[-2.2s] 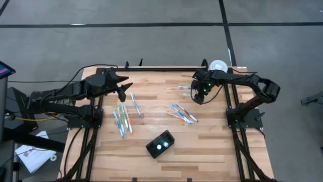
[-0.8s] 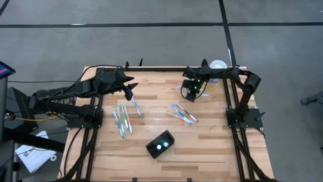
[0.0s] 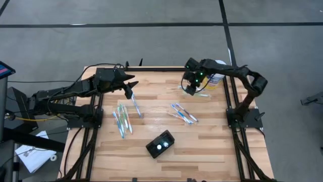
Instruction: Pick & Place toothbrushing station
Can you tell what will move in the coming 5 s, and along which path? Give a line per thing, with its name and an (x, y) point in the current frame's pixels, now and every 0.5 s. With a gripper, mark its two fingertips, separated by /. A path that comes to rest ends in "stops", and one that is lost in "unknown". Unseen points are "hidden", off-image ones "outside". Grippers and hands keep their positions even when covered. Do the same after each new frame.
green and white toothbrush: (196, 95) (196, 95) (196, 95) (193, 96) (184, 97) (174, 100) (164, 102) (158, 107) (155, 117) (153, 123) (153, 126)
robot's left gripper: (135, 76)/(138, 81) (135, 76)/(138, 81) (136, 81)/(139, 86) (136, 85)/(139, 90) (138, 84)/(140, 88) (138, 83)/(140, 87) (138, 83)/(140, 88) (137, 83)/(140, 88) (138, 84)/(141, 89) stops
robot's right gripper: (187, 94)/(189, 91) (187, 94)/(189, 91) (187, 99)/(189, 96) (187, 96)/(187, 96) (179, 90)/(179, 90) (168, 84)/(168, 84) (159, 94)/(159, 94) (153, 102)/(153, 102) (153, 113)/(153, 113) (150, 122)/(150, 122) (152, 122)/(152, 122)

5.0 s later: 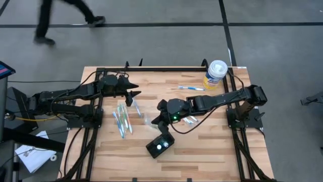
green and white toothbrush: (153, 126) (159, 123) (165, 121) (167, 121) (162, 125) (161, 128) (161, 125) (162, 124) (164, 128) (164, 131) (164, 131)
robot's right gripper: (152, 122)/(152, 122) (156, 123)/(156, 123) (165, 110)/(165, 110) (168, 118)/(168, 118) (162, 118)/(162, 118) (161, 120)/(161, 120) (161, 123)/(161, 123) (162, 119)/(162, 119) (163, 121)/(163, 121) (164, 124)/(164, 124) (163, 127)/(163, 127)

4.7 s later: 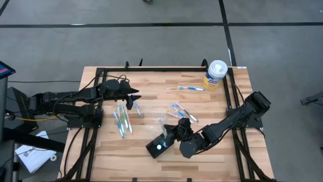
green and white toothbrush: (164, 131) (164, 131) (165, 132) (164, 129) (162, 126) (163, 127) (166, 132) (167, 136) (166, 138) (166, 133) (166, 133)
robot's right gripper: (164, 125)/(164, 125) (163, 126)/(163, 126) (164, 125)/(164, 125) (165, 124)/(165, 124) (160, 119)/(160, 119) (161, 123)/(161, 123) (168, 133)/(168, 133) (170, 135)/(170, 135) (164, 144)/(164, 144) (155, 145)/(156, 144) (166, 112)/(169, 109)

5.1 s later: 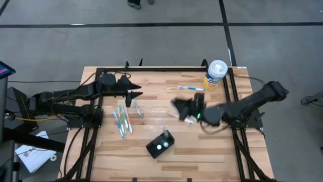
green and white toothbrush: (125, 117) (125, 117) (125, 117) (125, 117) (125, 117) (125, 117) (125, 117) (125, 117) (125, 116) (126, 107) (134, 92)
robot's left gripper: (142, 87)/(143, 93) (137, 88)/(139, 94) (129, 86)/(133, 91) (120, 97)/(125, 99) (115, 103)/(121, 104) (116, 102)/(122, 103) (117, 101)/(122, 102) (119, 102)/(122, 103) (121, 102)/(122, 103) (127, 93)/(127, 93) (132, 73)/(132, 73)
robot's right gripper: (172, 101)/(176, 99) (182, 81)/(187, 80) (178, 76)/(182, 74) (177, 71)/(180, 68) (176, 74)/(179, 71) (176, 76)/(178, 73) stops

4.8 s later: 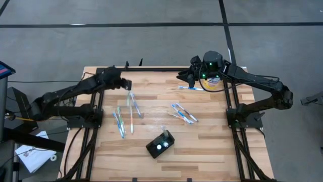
green and white toothbrush: (128, 96) (142, 87) (154, 90) (158, 99) (159, 105) (165, 115) (167, 121) (167, 124) (168, 128) (168, 131) (169, 127)
robot's left gripper: (130, 80)/(130, 80) (138, 72)/(138, 72) (152, 81)/(152, 81) (155, 88)/(155, 88) (155, 95)/(155, 95) (167, 108)/(167, 108) (166, 109)/(166, 109) (168, 112)/(168, 112) (169, 118)/(169, 118) (170, 121)/(170, 121) (170, 115)/(170, 115)

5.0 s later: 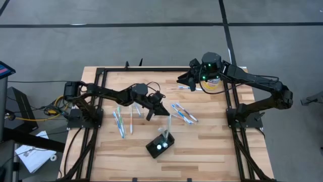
green and white toothbrush: (169, 127) (168, 126) (167, 122) (165, 122) (165, 122) (165, 124) (167, 120) (169, 102) (168, 81) (168, 84) (168, 86)
robot's left gripper: (170, 115)/(170, 115) (169, 114)/(169, 114) (168, 107)/(168, 107) (162, 108)/(162, 108) (163, 105)/(163, 105) (162, 111)/(162, 111) (165, 106)/(165, 106) (168, 91)/(168, 91) (167, 72)/(167, 72) stops
robot's right gripper: (176, 81)/(177, 79) (176, 82)/(177, 79) (175, 79)/(176, 77) (176, 79)/(177, 77) (175, 77)/(176, 75) (175, 77)/(176, 75) (175, 78)/(175, 76) (175, 79)/(175, 76) (173, 79)/(173, 77) (163, 75)/(162, 72) (165, 77)/(165, 75)

